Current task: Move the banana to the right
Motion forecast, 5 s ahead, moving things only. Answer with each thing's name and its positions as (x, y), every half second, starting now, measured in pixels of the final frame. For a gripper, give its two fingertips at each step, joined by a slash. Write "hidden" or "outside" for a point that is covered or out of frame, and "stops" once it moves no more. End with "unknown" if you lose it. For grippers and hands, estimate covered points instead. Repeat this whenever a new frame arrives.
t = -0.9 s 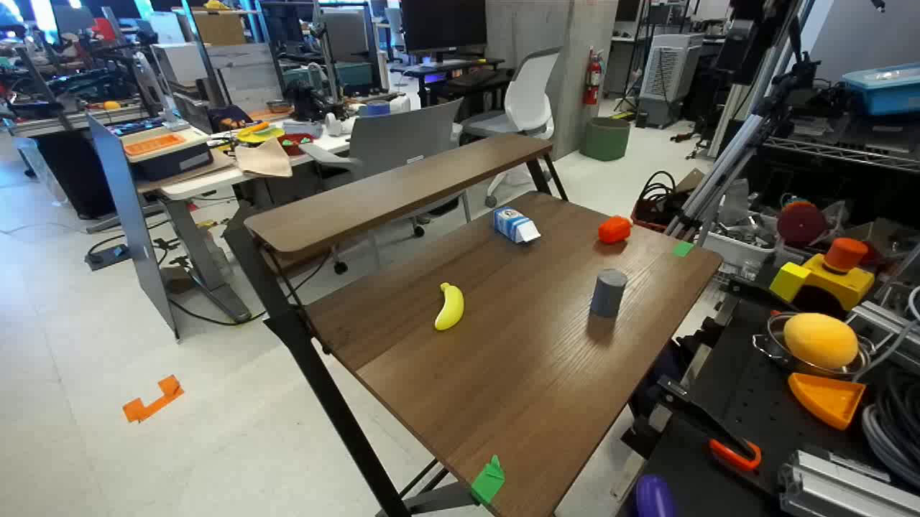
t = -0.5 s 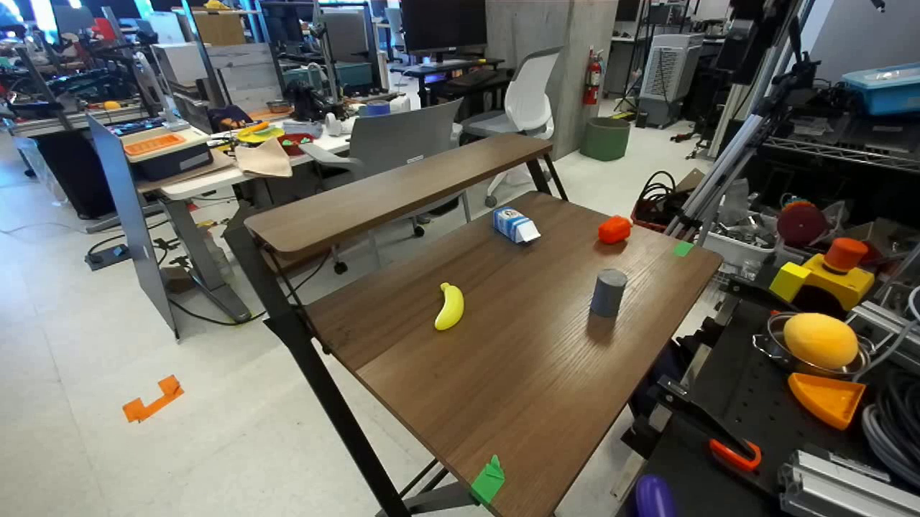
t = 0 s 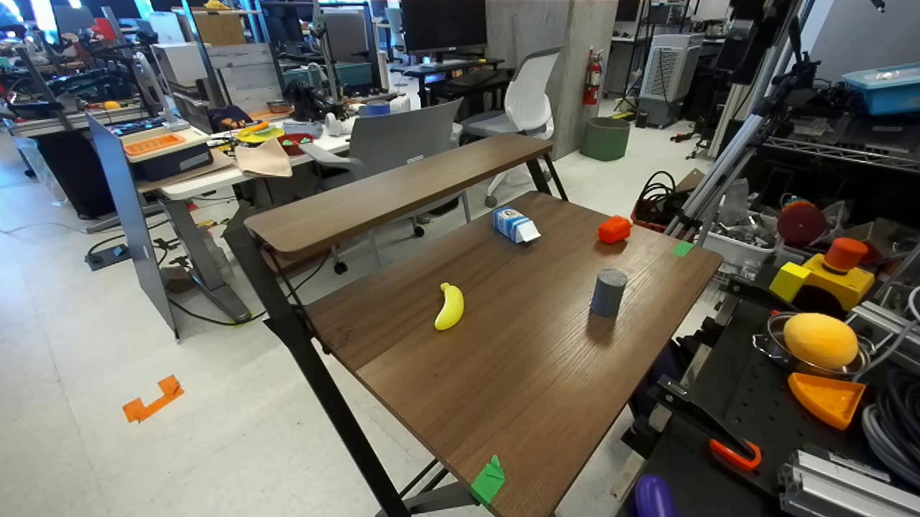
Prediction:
yellow toy banana: (451, 307) (451, 307) (451, 307) (451, 307) (451, 307) (451, 307) (451, 307) (451, 307) (448, 300) (456, 290) (496, 267)
gripper: (740, 83)/(728, 72) (711, 95)/(691, 79) (601, 131)/(560, 115) (540, 199)/(489, 194) (506, 245)/(453, 247) (487, 273)/(435, 276) (466, 297)/(413, 300) (466, 303)/(421, 306) (456, 300)/(439, 301) (458, 293)/(444, 294) (512, 267)/(498, 269)

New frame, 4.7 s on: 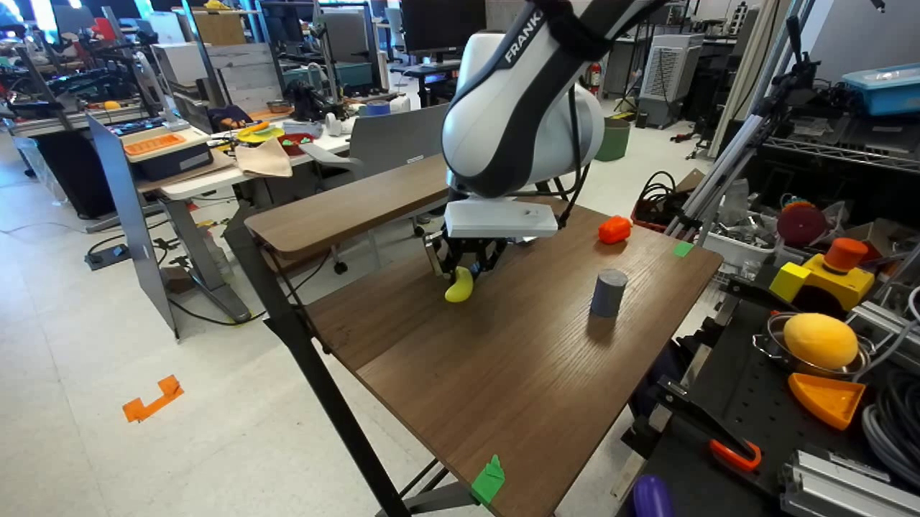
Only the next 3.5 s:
yellow toy banana: (460, 286) (515, 257) (569, 228) (585, 228) (575, 247) (567, 260) stops
gripper: (468, 286)/(454, 287) (534, 255)/(520, 256) (584, 223)/(571, 223) (591, 231)/(578, 231) (575, 259)/(563, 259) (577, 257)/(553, 258) (588, 247)/(544, 248) (589, 221)/(542, 223)

